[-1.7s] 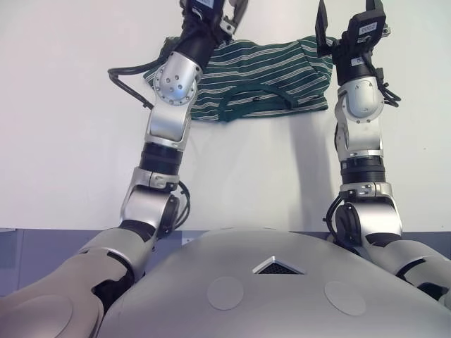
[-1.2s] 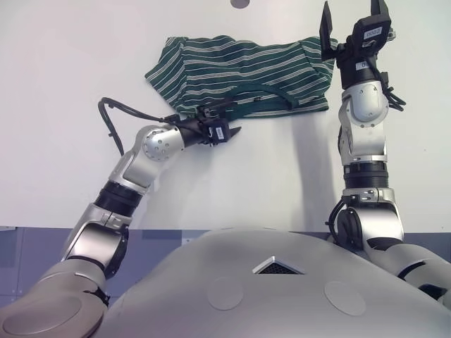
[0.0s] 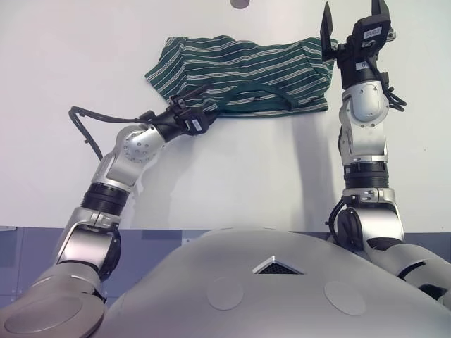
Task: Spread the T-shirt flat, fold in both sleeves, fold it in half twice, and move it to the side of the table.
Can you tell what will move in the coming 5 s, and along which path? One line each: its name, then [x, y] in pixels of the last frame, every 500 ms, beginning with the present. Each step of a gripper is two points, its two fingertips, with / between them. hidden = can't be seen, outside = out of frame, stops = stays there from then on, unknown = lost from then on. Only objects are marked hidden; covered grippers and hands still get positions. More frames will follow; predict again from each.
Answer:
green striped T-shirt: [245, 77] [245, 77] [245, 77] [247, 77] [247, 77] [247, 77] [249, 76] [252, 73] [252, 87] [247, 166] [249, 168]
left gripper: [213, 84]/[221, 111] [215, 92]/[219, 109] [216, 92]/[219, 101] [217, 67]/[219, 72] [218, 66]/[221, 71] [218, 66]/[220, 71] [217, 55]/[220, 60] [220, 36]/[222, 40] [240, 101]/[240, 105] [237, 201]/[235, 204] [215, 125]/[213, 129]
right gripper: [327, 1]/[378, 0] [326, 2]/[377, 0] [317, 20]/[363, 10] [290, 94]/[315, 55] [300, 98]/[314, 77] [305, 87]/[307, 83] [310, 68]/[312, 64] [321, 37]/[323, 32] [304, 96]/[304, 92] [298, 184]/[297, 179] [327, 131]/[326, 127]

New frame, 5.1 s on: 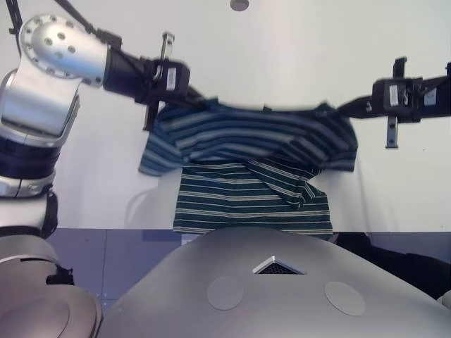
green striped T-shirt: [250, 163] [243, 120] [240, 108] [238, 109] stops
left gripper: [210, 101]/[209, 106] [229, 32]/[229, 36] [197, 0]/[215, 0] [115, 34]/[144, 38] [124, 44]/[146, 46] [134, 54]/[147, 53] [144, 63]/[149, 61] [138, 55]/[143, 54] [133, 48]/[137, 46] [133, 34]/[144, 34] [137, 17]/[160, 17]
right gripper: [334, 113]/[333, 110] [259, 36]/[260, 32] [259, 0]/[275, 0] [293, 46]/[315, 34] [294, 45]/[316, 34] [294, 44]/[316, 34] [295, 42]/[317, 34] [293, 43]/[316, 34] [292, 43]/[314, 34] [302, 42]/[325, 36] [319, 41]/[344, 38]

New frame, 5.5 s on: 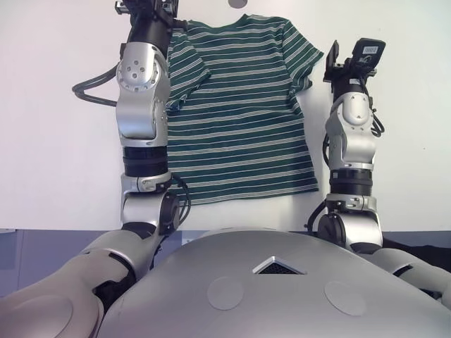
left gripper: [141, 0]/[176, 0] [143, 0]/[179, 0] [144, 0]/[179, 0] [145, 0]/[180, 0] [147, 0]/[182, 0] [149, 0]/[184, 0] [174, 88]/[187, 118] [170, 159]/[169, 185] [189, 189]/[186, 210] [191, 163]/[190, 184] [164, 142]/[163, 164]
right gripper: [336, 39]/[364, 41] [314, 49]/[336, 47] [309, 54]/[321, 51] [299, 47]/[306, 46] [266, 30]/[278, 29] [232, 14]/[251, 13] [289, 125]/[304, 100] [343, 180]/[356, 155] [329, 179]/[340, 155] [312, 181]/[325, 158] [311, 180]/[322, 157]

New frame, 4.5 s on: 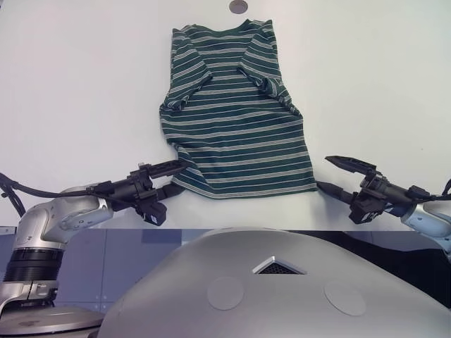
green striped T-shirt: [236, 115] [235, 116] [235, 116] [234, 116] [234, 116] [233, 116] [233, 114] [232, 113] [228, 130] [225, 147] [233, 105]
left gripper: [191, 163]/[190, 184] [164, 142]/[163, 164] [175, 161]/[175, 183] [173, 161]/[175, 184] [187, 172]/[185, 194] [193, 180]/[189, 197] [182, 174]/[180, 184] [171, 168]/[171, 171] [166, 190]/[164, 195] [161, 212]/[158, 219] [172, 82]/[171, 87]
right gripper: [312, 181]/[325, 158] [311, 180]/[322, 157] [313, 176]/[325, 152] [305, 178]/[316, 156] [298, 179]/[309, 160] [299, 176]/[306, 160] [299, 173]/[304, 163] [300, 169]/[301, 165] [305, 190]/[305, 186] [310, 212]/[309, 207] [307, 63]/[307, 58]

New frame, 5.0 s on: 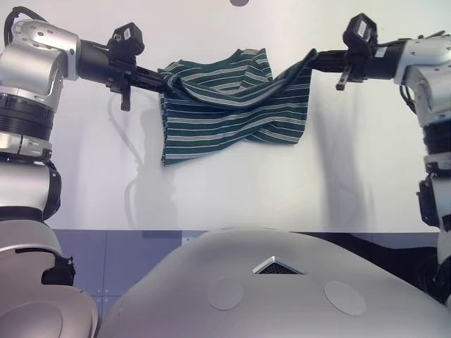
green striped T-shirt: [233, 105] [223, 96] [213, 95] [211, 96] [211, 96] [209, 96] [206, 93] [269, 132] [282, 139] stops
left gripper: [172, 82]/[171, 87] [151, 64]/[149, 69] [140, 65]/[140, 69] [137, 43]/[149, 57] [183, 74]/[195, 95] [209, 82]/[212, 87] [190, 0]/[208, 0] [202, 0]/[233, 9] [218, 126]/[217, 144] [241, 149]/[235, 170] [249, 153]/[245, 164]
right gripper: [307, 63]/[307, 58] [292, 54]/[293, 50] [273, 51]/[274, 47] [273, 27]/[290, 22] [223, 75]/[235, 53] [205, 125]/[209, 109] [202, 127]/[205, 103] [296, 130]/[298, 123] [329, 166]/[336, 143] [319, 186]/[321, 160] [300, 196]/[297, 177]

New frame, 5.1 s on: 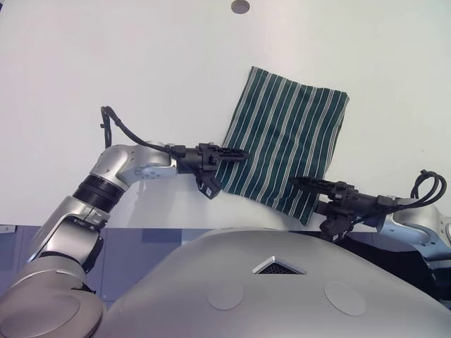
green striped T-shirt: [282, 143] [283, 139] [275, 143] [268, 146] [261, 147] [256, 138] [251, 128] [198, 109] [113, 82] [79, 71] [79, 71]
left gripper: [250, 155]/[246, 163] [249, 149]/[247, 153] [239, 141]/[237, 145] [230, 133]/[227, 138] [226, 123]/[223, 130] [245, 106]/[244, 120] [265, 89]/[264, 110] [221, 68]/[222, 87] [133, 46]/[139, 55] [115, 15]/[143, 17] [133, 0]/[177, 0]
right gripper: [296, 198]/[292, 180] [289, 189]/[288, 184] [295, 180]/[295, 174] [302, 170]/[303, 164] [311, 157]/[314, 151] [328, 130]/[338, 125] [345, 103]/[362, 99] [348, 84]/[369, 80] [342, 70]/[364, 66] [342, 35]/[372, 31] [336, 6]/[371, 5]

